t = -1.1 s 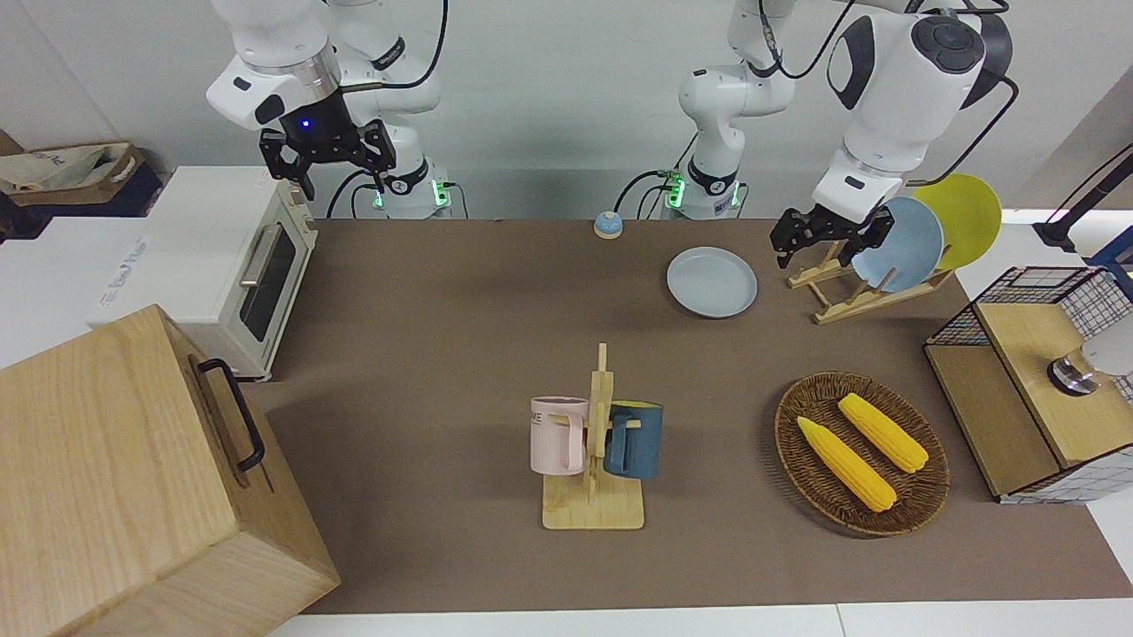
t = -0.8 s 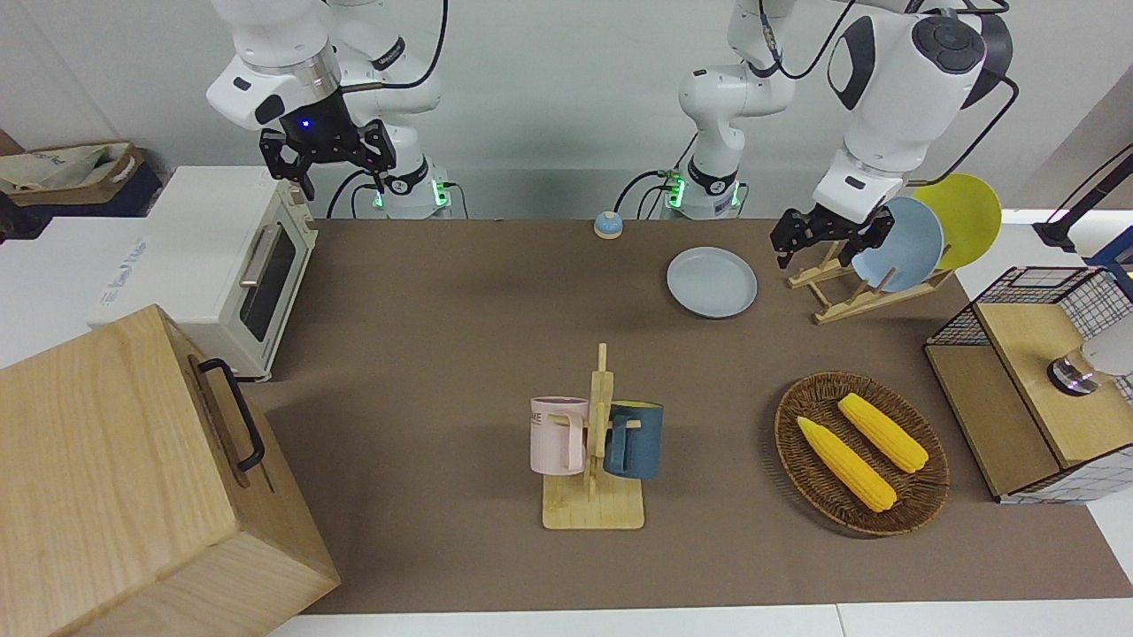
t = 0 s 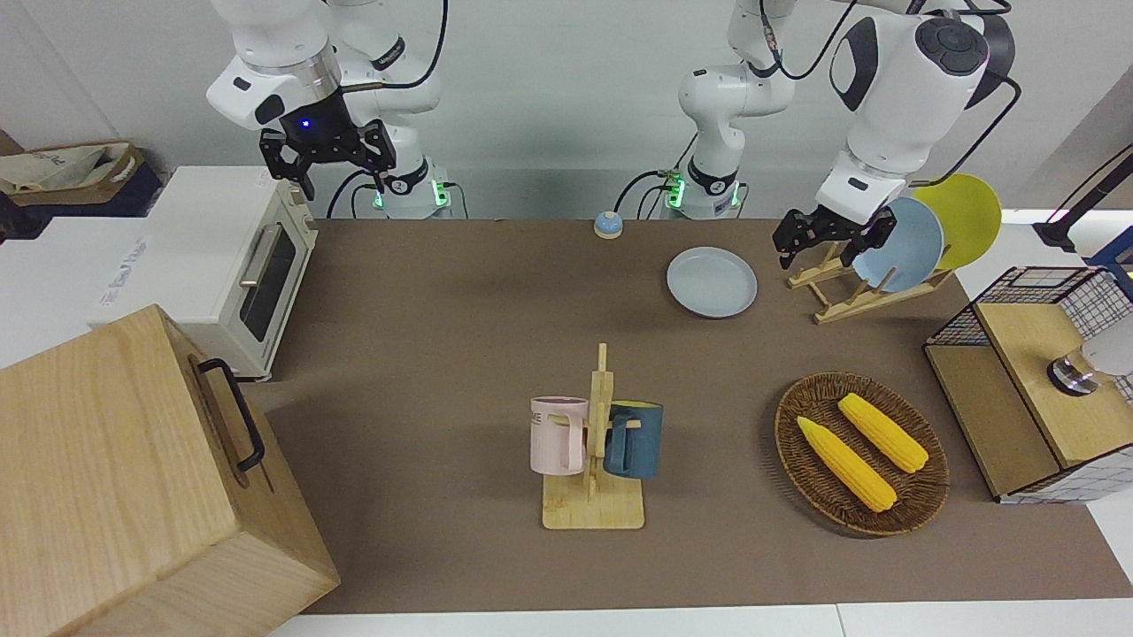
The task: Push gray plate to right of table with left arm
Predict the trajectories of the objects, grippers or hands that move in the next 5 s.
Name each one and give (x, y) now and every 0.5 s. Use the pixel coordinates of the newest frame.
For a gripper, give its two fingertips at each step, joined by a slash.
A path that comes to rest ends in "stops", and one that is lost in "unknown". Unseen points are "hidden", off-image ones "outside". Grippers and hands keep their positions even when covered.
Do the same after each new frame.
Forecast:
robot's left gripper: (786, 264)/(842, 262) (785, 257)/(839, 254) (778, 237)/(827, 233) (767, 247)/(812, 243) (754, 262)/(796, 258) (745, 279)/(785, 276) (741, 290)/(779, 287) (751, 293)/(765, 291) (754, 292)/(756, 292) stops

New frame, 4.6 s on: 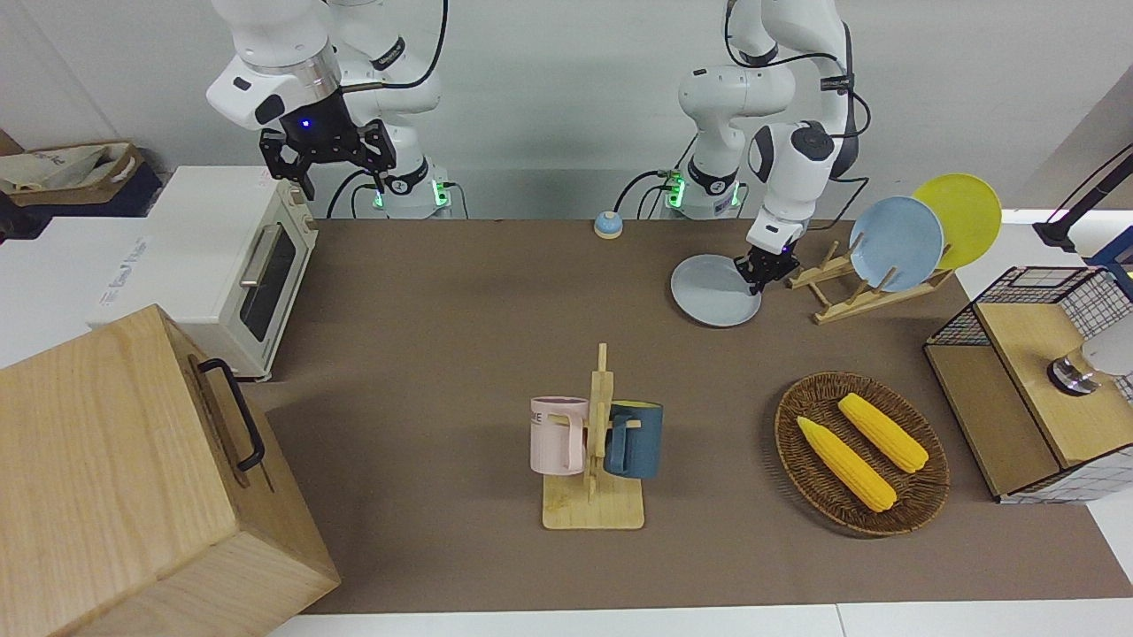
gray plate: (715, 290) (705, 293) (662, 297) (585, 296) (547, 297) (520, 299) stops
robot's left gripper: (754, 292)/(757, 292) (749, 292)/(752, 292) (696, 292)/(699, 292) (618, 288)/(621, 287) (563, 286)/(566, 285) (556, 288)/(558, 287) (554, 296)/(575, 288) (549, 296)/(588, 282) (606, 273)/(650, 261) (706, 247)/(755, 240) (763, 231)/(815, 225)

